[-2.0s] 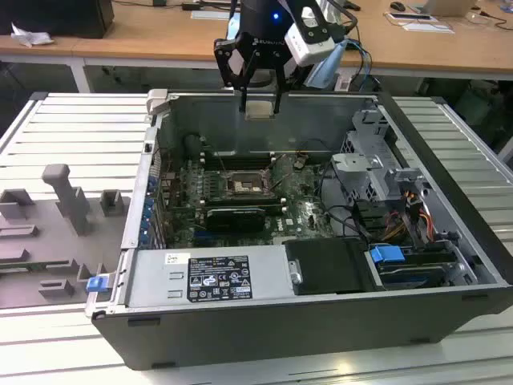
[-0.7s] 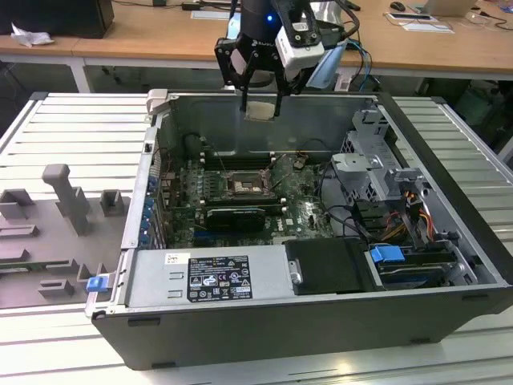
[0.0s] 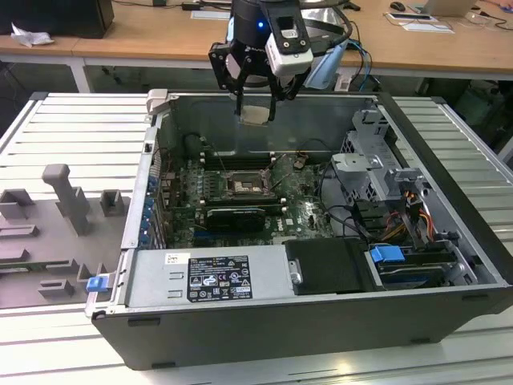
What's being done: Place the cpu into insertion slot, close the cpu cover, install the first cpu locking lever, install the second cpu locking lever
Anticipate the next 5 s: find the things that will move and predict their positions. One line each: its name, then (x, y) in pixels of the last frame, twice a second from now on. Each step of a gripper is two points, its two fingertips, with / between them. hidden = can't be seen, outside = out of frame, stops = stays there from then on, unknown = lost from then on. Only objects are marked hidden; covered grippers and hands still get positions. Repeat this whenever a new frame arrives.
silver cpu chip: (254, 115) (254, 117) (254, 119) (254, 121) (254, 122) (254, 124) (254, 125) (254, 127) (253, 128) stops
gripper: (282, 121)/(254, 116) (282, 123)/(254, 118) (282, 125)/(254, 119) (282, 127)/(255, 120) (282, 128)/(255, 121) (282, 131)/(255, 123) (282, 132)/(256, 124) (281, 134)/(256, 125) (280, 136)/(256, 126) (279, 139)/(256, 128) (279, 141)/(256, 129)

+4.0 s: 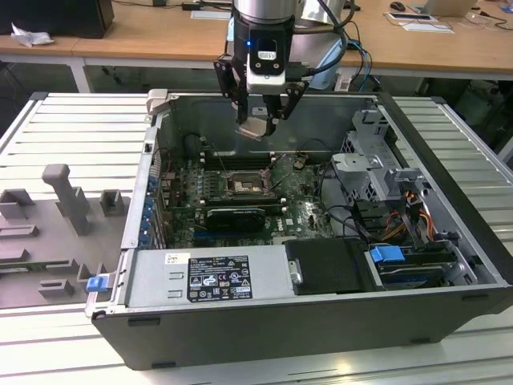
silver cpu chip: (253, 128) (253, 130) (252, 131) (252, 133) (251, 134) (251, 135) (250, 136) (250, 137) stops
gripper: (280, 136)/(256, 126) (279, 139)/(256, 128) (279, 141)/(256, 129) (278, 142)/(256, 130) (277, 144)/(257, 130) (277, 145)/(257, 131) (276, 146)/(257, 131) (275, 148)/(257, 133) (274, 149)/(257, 133) stops

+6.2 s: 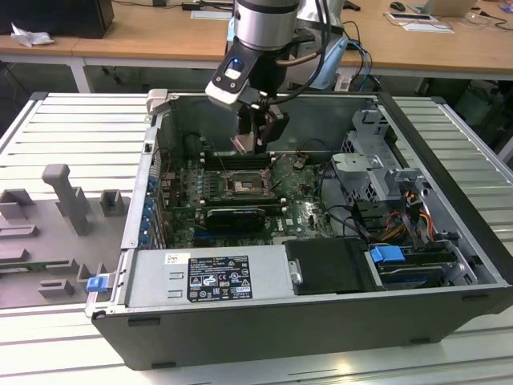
silver cpu chip: (246, 143) (246, 146) (248, 149) (252, 152) (253, 155) (254, 157) (255, 160) (255, 164) (251, 168) (249, 172) (248, 176)
gripper: (270, 155)/(257, 138) (268, 159)/(257, 142) (271, 163)/(260, 146) (275, 165)/(264, 148) (276, 167)/(265, 150) (275, 170)/(267, 153) (274, 176)/(269, 158) (270, 179)/(266, 161) (265, 183)/(263, 165) (263, 186)/(261, 168) (261, 189)/(259, 172)

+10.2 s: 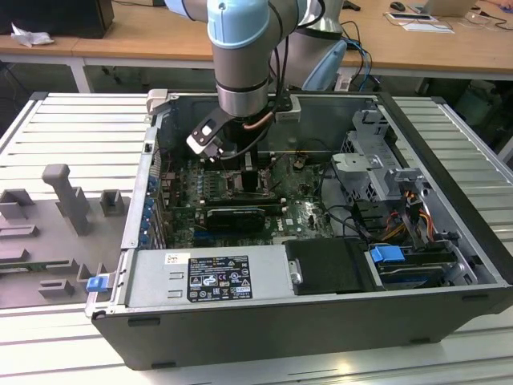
gripper: (259, 196)/(257, 177) (259, 194)/(257, 174) (260, 190)/(258, 171) (260, 186)/(259, 178) (260, 182)/(260, 182) (260, 181)/(260, 181) (260, 178)/(260, 178) (261, 171)/(261, 170) (265, 165)/(265, 164) (270, 160)/(270, 160) (290, 160)/(290, 160)

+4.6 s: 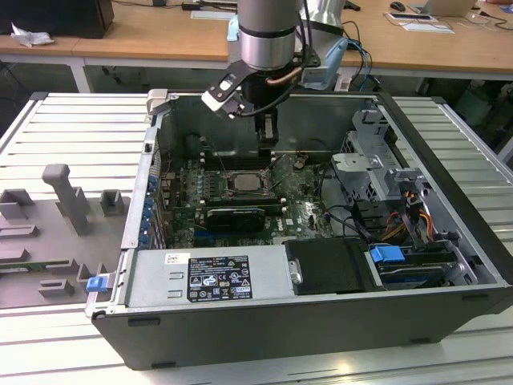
metal cpu socket cover: (270, 172) (270, 172) (270, 172) (270, 172) (270, 172) (270, 172) (268, 172) (265, 172) (252, 180) (248, 183) (248, 183)
gripper: (273, 160)/(273, 159) (292, 160)/(292, 160) (296, 162)/(296, 161) (303, 162)/(303, 162) (308, 162)/(308, 162) (310, 164)/(310, 164) (308, 166)/(308, 166) (289, 166)/(289, 166) (280, 169)/(279, 169) (274, 173)/(274, 172) (269, 174)/(269, 174)

